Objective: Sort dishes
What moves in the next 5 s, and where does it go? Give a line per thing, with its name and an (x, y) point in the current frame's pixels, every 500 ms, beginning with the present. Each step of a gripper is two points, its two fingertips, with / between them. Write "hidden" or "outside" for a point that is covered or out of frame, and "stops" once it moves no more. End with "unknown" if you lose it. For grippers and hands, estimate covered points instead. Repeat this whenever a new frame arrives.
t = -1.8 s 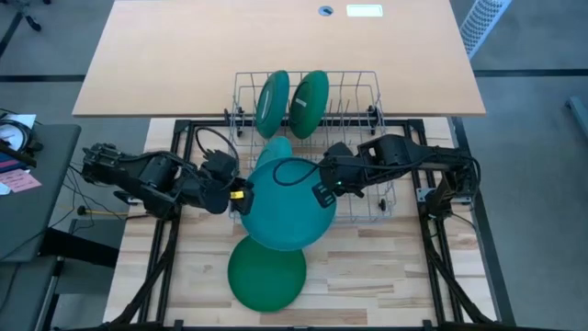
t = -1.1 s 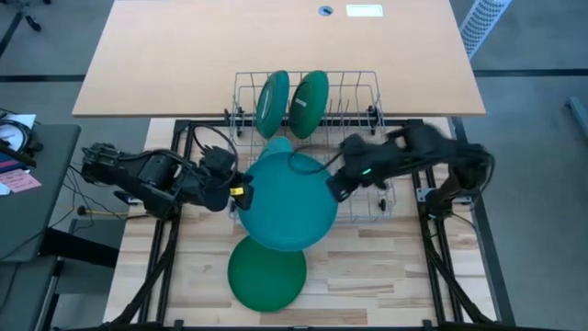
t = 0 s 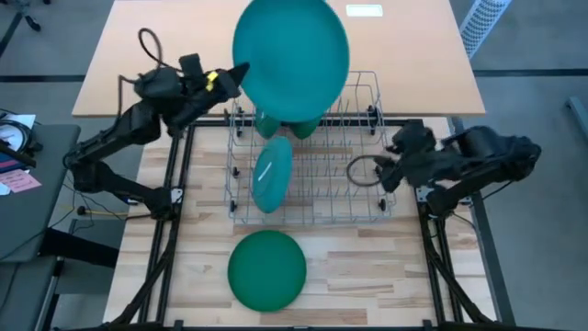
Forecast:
teal plate: (290, 57) (335, 63) (301, 38) (282, 31) (283, 41) (280, 63) (282, 119) (174, 144) (187, 117) (209, 121) (211, 108)
robot's left gripper: (248, 63)/(248, 63) (282, 64)/(282, 64) (249, 34)/(249, 34) (224, 36)/(224, 36) (227, 42)/(227, 42) (231, 55)/(231, 55) (259, 98)/(259, 98) (240, 80)/(240, 80) (262, 81)/(262, 81) (276, 98)/(276, 98) (276, 85)/(276, 85)
robot's right gripper: (376, 157)/(387, 146) (375, 180)/(388, 172) (377, 163)/(390, 158) (359, 138)/(371, 136) (356, 148)/(368, 146) (362, 161)/(374, 158) (361, 150)/(373, 147) stops

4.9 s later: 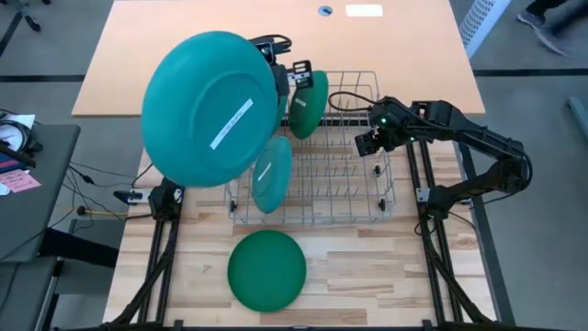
teal plate: (210, 109) (218, 104) (227, 99) (303, 82) (352, 78) (333, 103) (311, 131) (303, 127) (287, 109) (291, 90) (290, 91)
robot's left gripper: (276, 87)/(276, 87) (276, 86)/(276, 86) (285, 84)/(285, 84) (327, 74)/(327, 74) (343, 64)/(343, 64) (297, 76)/(297, 76) (271, 107)/(271, 107) (265, 106)/(265, 106) (251, 89)/(251, 89) (250, 70)/(250, 70) (252, 72)/(252, 72)
robot's right gripper: (361, 147)/(373, 144) (360, 147)/(373, 144) (359, 146)/(371, 143) (359, 135)/(371, 130) (366, 126)/(378, 121) (366, 125)/(378, 121) (380, 122)/(392, 122) (380, 129)/(391, 128) (366, 114)/(376, 114) (359, 113)/(367, 110) (353, 119)/(360, 113)

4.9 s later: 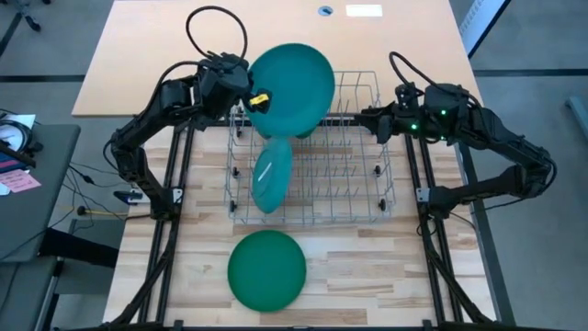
teal plate: (289, 90) (290, 93) (293, 96) (294, 97) (294, 97) (295, 99) (297, 103) (299, 107) (307, 108) (326, 98) (338, 100)
robot's left gripper: (252, 72)/(252, 72) (253, 75)/(253, 75) (253, 76)/(253, 76) (256, 79)/(256, 79) (255, 79)/(255, 79) (258, 81)/(258, 81) (262, 84)/(262, 84) (262, 85)/(262, 85) (264, 88)/(269, 90) (265, 86)/(272, 91) (243, 75)/(250, 79)
robot's right gripper: (354, 117)/(361, 112) (353, 117)/(359, 112) (349, 127)/(352, 118) (343, 132)/(347, 119) (337, 118)/(348, 102) (329, 94)/(345, 79) (326, 96)/(336, 85) (332, 93)/(334, 91) (342, 92)/(342, 92) (363, 84)/(363, 83) (376, 79)/(376, 78)

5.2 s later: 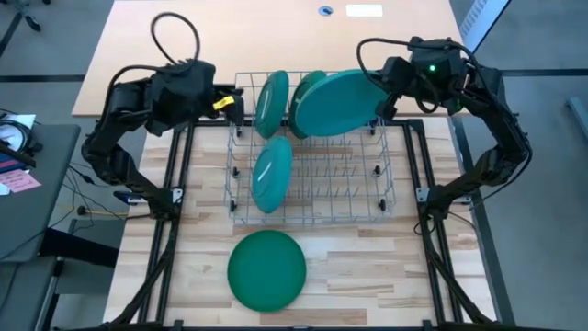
teal plate: (343, 102) (348, 103) (354, 97) (350, 99) (349, 99) (347, 105) (345, 113) (330, 102) (324, 96) (317, 96) (301, 85)
robot's left gripper: (237, 84)/(244, 87) (274, 99)/(279, 101) (315, 113)/(325, 118) (316, 106)/(330, 115) (316, 100)/(321, 104) (311, 91)/(317, 95) (309, 91)/(310, 91) (299, 84)/(299, 84) (305, 77)/(305, 77) (300, 75)/(300, 76) (271, 58)/(271, 58)
robot's right gripper: (374, 74)/(374, 73) (376, 72)/(376, 71) (380, 65)/(380, 64) (375, 67)/(375, 66) (370, 68)/(370, 67) (364, 74)/(365, 73) (362, 83)/(363, 81) (380, 85)/(391, 76) (373, 107)/(374, 112) (341, 97)/(335, 108) (347, 107)/(354, 81)

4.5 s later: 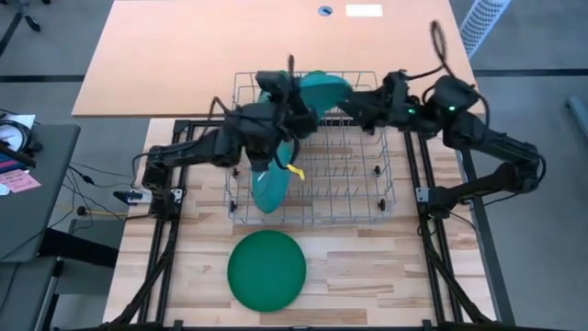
teal plate: (317, 96) (301, 85) (299, 86) (304, 88) (315, 83) (326, 77) (355, 109) (353, 114) (349, 109) (338, 102) (327, 96)
robot's left gripper: (300, 75)/(300, 76) (271, 58)/(271, 58) (273, 63)/(274, 63) (276, 69)/(276, 69) (276, 69)/(277, 70) (255, 67)/(268, 78) (236, 65)/(248, 72) (287, 97)/(297, 108) (296, 112)/(305, 124) (281, 102)/(298, 112) (284, 94)/(287, 96)
robot's right gripper: (341, 97)/(335, 108) (347, 107)/(354, 81) (311, 84)/(318, 63) (320, 66)/(324, 55) (322, 64)/(323, 64) (355, 46)/(355, 46) (392, 65)/(392, 65) (390, 71)/(390, 71) (387, 67)/(387, 67) (378, 66)/(378, 66) (371, 67)/(371, 67)

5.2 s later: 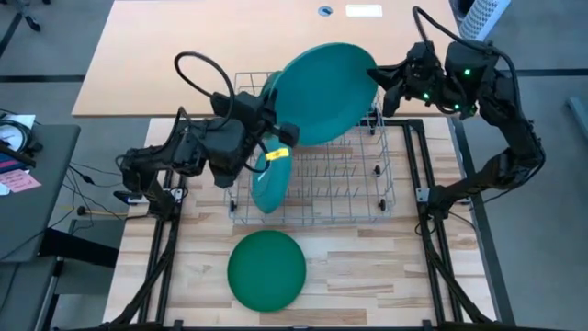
teal plate: (322, 94) (321, 91) (314, 82) (311, 88) (324, 103) (325, 106) (325, 105) (327, 104) (332, 97) (338, 102) (329, 129)
robot's left gripper: (278, 90)/(279, 91) (265, 74)/(265, 74) (261, 64)/(261, 64) (269, 63)/(269, 63) (308, 92)/(308, 92) (308, 90)/(308, 90) (307, 87)/(307, 87) (307, 88)/(307, 88) (314, 98)/(316, 103) (268, 90)/(278, 96) (202, 56)/(212, 59)
robot's right gripper: (368, 71)/(369, 70) (408, 122)/(417, 118) (391, 118)/(387, 126) (356, 98)/(346, 110) (339, 78)/(327, 92) (341, 83)/(336, 90) (343, 83)/(338, 89) (344, 83)/(339, 89) (346, 84)/(346, 84) (373, 85)/(373, 85) (361, 136)/(361, 136)

